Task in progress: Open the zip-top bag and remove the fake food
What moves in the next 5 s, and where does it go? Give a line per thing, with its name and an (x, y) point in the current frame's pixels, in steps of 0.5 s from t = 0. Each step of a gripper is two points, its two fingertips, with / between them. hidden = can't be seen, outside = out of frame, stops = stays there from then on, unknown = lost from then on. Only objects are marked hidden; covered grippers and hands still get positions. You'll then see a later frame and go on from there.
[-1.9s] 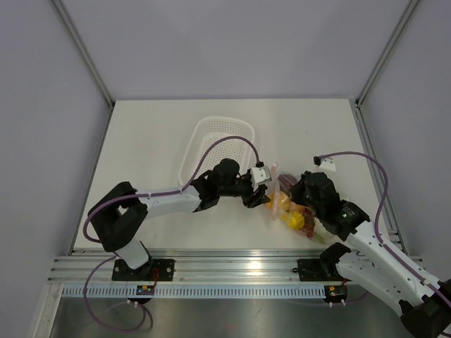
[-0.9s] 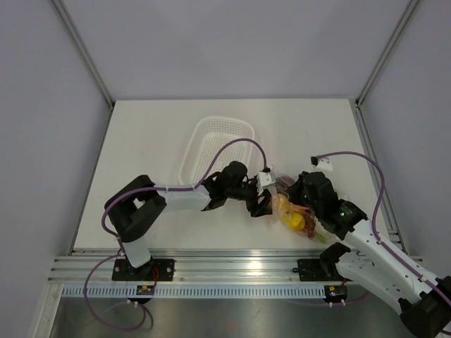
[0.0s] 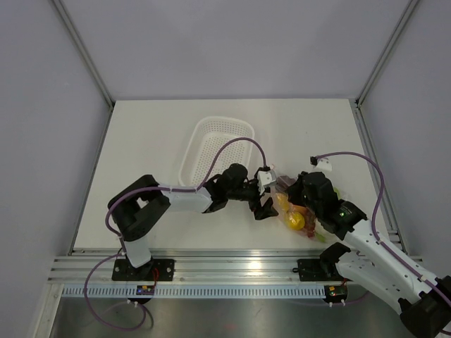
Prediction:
robot's left gripper: (273, 192)/(278, 213) (267, 188)/(275, 209) (268, 185)/(276, 206) (271, 192)/(277, 213) (275, 197)/(280, 217) (275, 198)/(280, 216) (271, 186)/(278, 205) (266, 183)/(275, 201) (265, 185)/(272, 205) (272, 194)/(277, 215) (275, 197)/(279, 217)

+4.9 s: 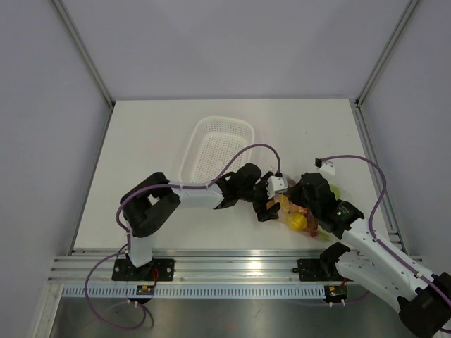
clear zip-top bag of fake food: (308, 207) (307, 206) (304, 205) (303, 205) (303, 206) (305, 206) (306, 207) (307, 208) (307, 208) (302, 205) (296, 207)
orange fake fruit with green leaf: (280, 203) (279, 199) (274, 189) (271, 190) (269, 193) (271, 195) (274, 197) (275, 198) (274, 198) (269, 189) (263, 191)
dark red fake apple: (288, 186) (287, 185) (284, 181) (284, 182) (285, 182) (286, 184) (287, 186) (288, 187) (288, 187) (280, 184) (278, 182)
robot's left gripper: (275, 196)/(279, 217) (276, 198)/(279, 214) (266, 183)/(273, 198) (259, 175)/(267, 186) (262, 172)/(273, 187) (267, 184)/(274, 200) (274, 192)/(279, 210) (275, 194)/(280, 210) (273, 195)/(280, 210) (262, 182)/(272, 196) (254, 173)/(259, 178)

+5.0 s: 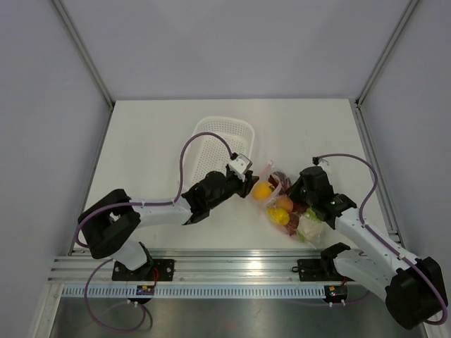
orange fake fruit with green leaf: (263, 191) (264, 191) (265, 193) (266, 194) (266, 194) (266, 196) (266, 197) (265, 198) (263, 190) (262, 179) (242, 149)
robot's left gripper: (254, 173)/(259, 177) (261, 167)/(270, 176) (258, 180)/(267, 191) (263, 186)/(273, 199) (265, 187)/(274, 199) (263, 188)/(274, 199) (263, 190)/(273, 201) (263, 192)/(272, 203) (255, 187)/(266, 197) (255, 172)/(267, 180) (237, 144)/(252, 150)

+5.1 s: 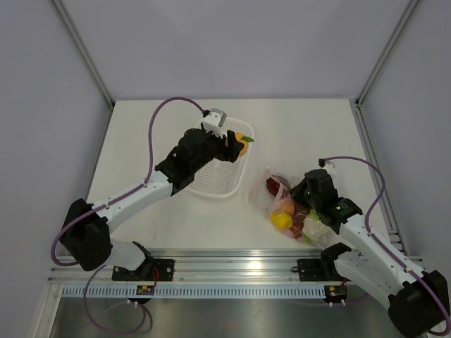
orange fake fruit with green leaf: (239, 144) (220, 154) (219, 163) (228, 163) (233, 163) hidden hidden hidden (231, 163) stops
robot's left gripper: (228, 138)/(243, 144) (210, 149)/(225, 154) (209, 157)/(225, 161) (205, 154)/(225, 158) (216, 162)/(233, 167) (247, 174)/(262, 187) (253, 180)/(266, 192) (264, 184)/(275, 197) (265, 183)/(278, 196) (266, 182)/(279, 195) (268, 180)/(281, 195)
robot's right gripper: (291, 191)/(291, 191) (291, 191)/(291, 191) (291, 191)/(291, 191) (291, 191)/(291, 191) (291, 191)/(291, 191) (294, 189)/(294, 189) (294, 188)/(294, 188) (294, 188)/(294, 188) (288, 176)/(298, 181) (286, 166)/(296, 172) (287, 169)/(292, 173)

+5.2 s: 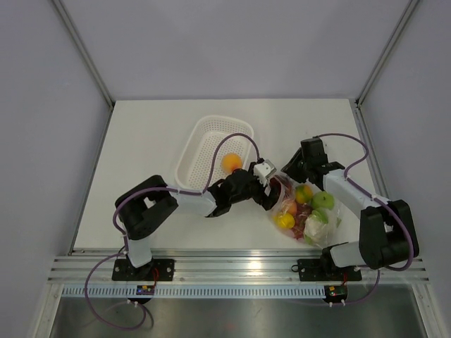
dark red fake apple: (277, 189) (276, 190) (276, 190) (276, 190) (273, 189) (270, 185) (267, 179) (262, 174) (244, 170) (225, 166) (209, 162)
robot's left gripper: (268, 181)/(282, 197) (266, 182)/(281, 198) (266, 181)/(282, 196) (267, 182)/(282, 196) (265, 181)/(280, 194) (259, 179)/(274, 192) (254, 178)/(270, 191) (247, 168)/(266, 179) (203, 153)/(223, 156) (194, 159)/(212, 158) (197, 162)/(216, 160)
robot's right gripper: (283, 170)/(287, 174) (279, 174)/(280, 175) (277, 176)/(277, 176) (276, 176)/(276, 176) (281, 174)/(281, 174) (286, 169)/(292, 174) stops

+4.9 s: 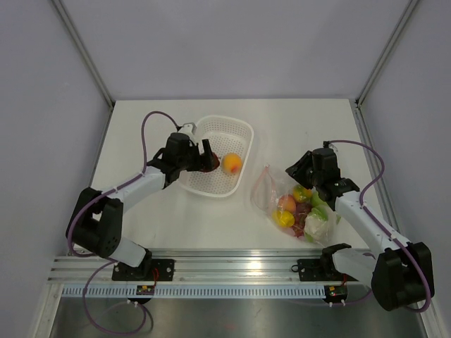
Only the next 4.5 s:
clear zip-top bag of fake food: (297, 208) (297, 208) (297, 208) (298, 208) (298, 208) (299, 208) (298, 205) (295, 199) (291, 185) (289, 180)
dark red fake apple: (209, 162) hidden hidden hidden hidden (202, 169) stops
robot's left gripper: (197, 162)/(216, 161) (194, 160)/(214, 156) (206, 159)/(223, 160) (236, 166)/(253, 176) (243, 175)/(259, 185) (255, 176)/(270, 186) (262, 186)/(276, 197) (266, 185)/(279, 195) (266, 185)/(279, 195) (262, 183)/(276, 194)
robot's right gripper: (287, 170)/(294, 176) (283, 168)/(296, 178) (282, 167)/(297, 178) (287, 168)/(301, 179) (294, 175)/(311, 190) (304, 195)/(321, 214) (305, 199)/(323, 218) (305, 194)/(318, 209) (304, 177)/(314, 184) (301, 163)/(317, 174)

